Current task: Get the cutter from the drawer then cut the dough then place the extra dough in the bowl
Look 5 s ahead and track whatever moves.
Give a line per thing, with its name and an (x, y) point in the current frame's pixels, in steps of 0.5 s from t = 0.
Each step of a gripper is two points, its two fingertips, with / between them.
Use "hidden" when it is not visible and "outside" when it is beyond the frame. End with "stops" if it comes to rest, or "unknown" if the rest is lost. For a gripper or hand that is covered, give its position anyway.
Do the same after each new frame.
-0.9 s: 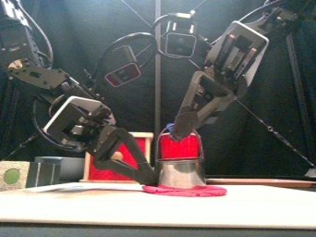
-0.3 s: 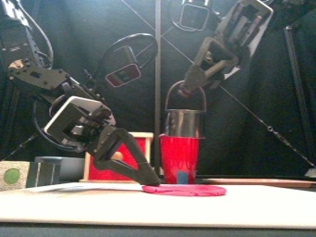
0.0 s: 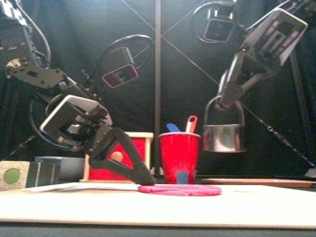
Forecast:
round metal cutter with handle: (224, 129) (258, 155) (271, 167) stops
pink dough: (180, 190) (155, 187) (155, 188) (155, 188) (155, 188) (155, 188) (156, 188) (148, 173) (132, 114) (97, 107) (73, 123)
left gripper: (152, 185)/(150, 183) (137, 178)/(135, 176) (139, 176)/(142, 173) (148, 168)/(151, 165) (151, 172)/(154, 169) (152, 178)/(155, 176) (154, 185)/(157, 183) (146, 168)/(148, 166) (132, 98)/(134, 96) (98, 93)/(100, 91) (76, 109)/(77, 107)
right gripper: (221, 107)/(219, 106) (254, 135)/(249, 133) (261, 136)/(247, 142) (237, 113)/(220, 132) (226, 117)/(212, 133) (218, 129)/(208, 137) (210, 141)/(205, 141) (205, 142)/(201, 139) (202, 140)/(199, 137) (191, 132)/(187, 129) (179, 105)/(174, 117)

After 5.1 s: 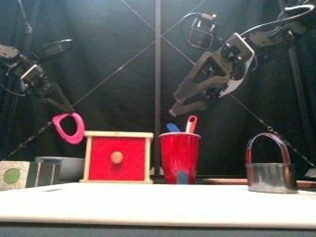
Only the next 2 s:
pink dough: (69, 128) (67, 150) hidden hidden hidden
left gripper: (72, 113)/(73, 111) (71, 136)/(73, 134) (70, 138)/(75, 134) (85, 113)/(88, 106) (94, 98)/(95, 89)
right gripper: (176, 99)/(171, 114) (174, 99)/(170, 113) (173, 99)/(170, 114) (177, 82)/(174, 98) (180, 73)/(177, 89)

